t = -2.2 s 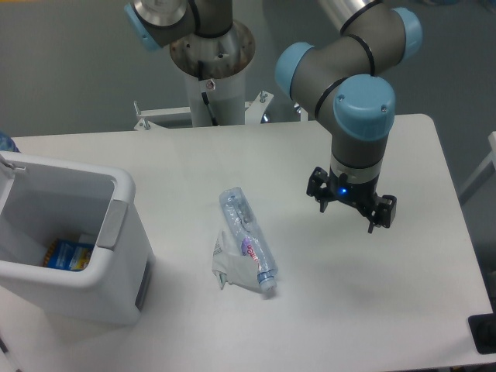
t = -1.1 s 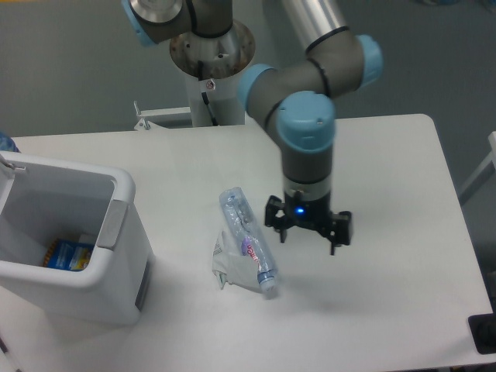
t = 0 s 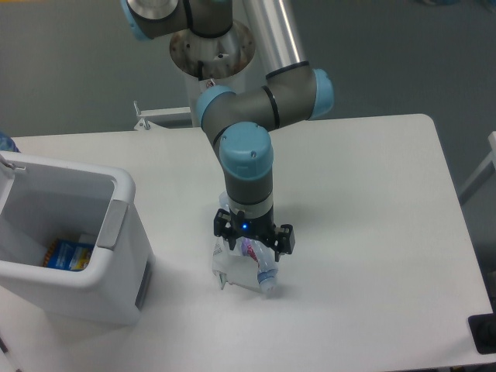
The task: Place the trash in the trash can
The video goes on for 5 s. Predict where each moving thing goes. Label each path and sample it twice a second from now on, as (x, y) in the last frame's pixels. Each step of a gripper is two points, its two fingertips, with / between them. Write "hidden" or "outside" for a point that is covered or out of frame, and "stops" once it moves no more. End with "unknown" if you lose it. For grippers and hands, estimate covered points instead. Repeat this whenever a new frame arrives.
crumpled white wrapper: (235, 265) (235, 266) (233, 267) (230, 272) (234, 285) (247, 305) (260, 324) (238, 307) (168, 276) (101, 242) (89, 233)
clear plastic bottle: (248, 239) (248, 240) (247, 242) (245, 247) (246, 250) (248, 246) (250, 243) stops
gripper: (278, 256)/(236, 246) (269, 259)/(232, 250) (260, 266)/(237, 262) (245, 266)/(245, 266) (237, 275)/(237, 275) (242, 294)/(242, 294) (259, 304)/(259, 304) (249, 279)/(249, 279) (164, 244)/(164, 244) (103, 208)/(103, 208) (68, 201)/(65, 200)

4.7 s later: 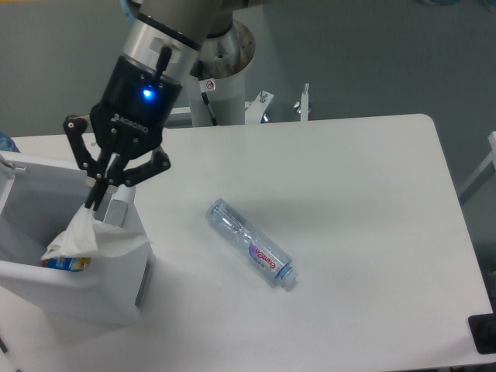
crumpled white wrapper: (93, 236) (87, 231) (81, 253) stops
gripper: (97, 206)/(97, 206) (71, 204)/(62, 201) (89, 211)/(45, 194) (154, 217)/(105, 202) (240, 242)/(193, 241) (323, 253)/(278, 267) (314, 240)/(272, 253) (314, 250)/(275, 268) (316, 259)/(281, 278) (317, 265)/(284, 287) (311, 265)/(281, 288)

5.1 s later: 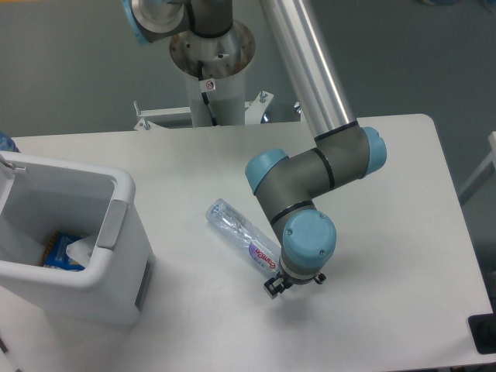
clear plastic bottle: (250, 243) (250, 243) (250, 243) (252, 246) (254, 250) (261, 259) (249, 246) (202, 223) (125, 208) (83, 214) (74, 222)
gripper: (310, 265)/(281, 288) (306, 270)/(286, 287) (299, 277)/(293, 282) (295, 284)/(294, 285) (305, 288)/(305, 288) (326, 297)/(326, 297) (329, 285)/(329, 285) (288, 246)/(288, 246) (157, 240)/(157, 240) (126, 253)/(126, 253) (107, 268)/(107, 268)

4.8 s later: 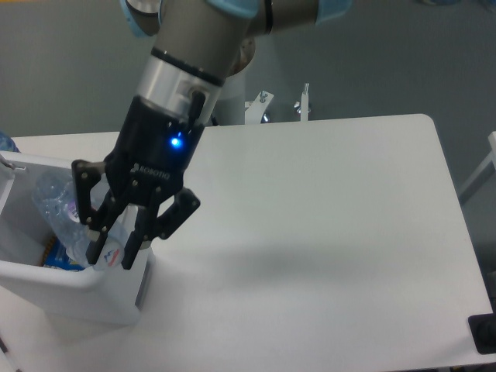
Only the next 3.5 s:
crumpled white wrapper: (82, 253) (82, 256) (81, 260) (80, 264) stops
clear plastic bottle: (77, 222) (67, 223) (58, 225) (51, 225) stops
gripper: (114, 260)/(114, 260) (92, 284)/(92, 284) (92, 285)/(61, 280) (110, 276)/(40, 262) (167, 278)/(90, 268) (291, 272)/(224, 273) (366, 255)/(308, 251) (375, 236)/(319, 231)

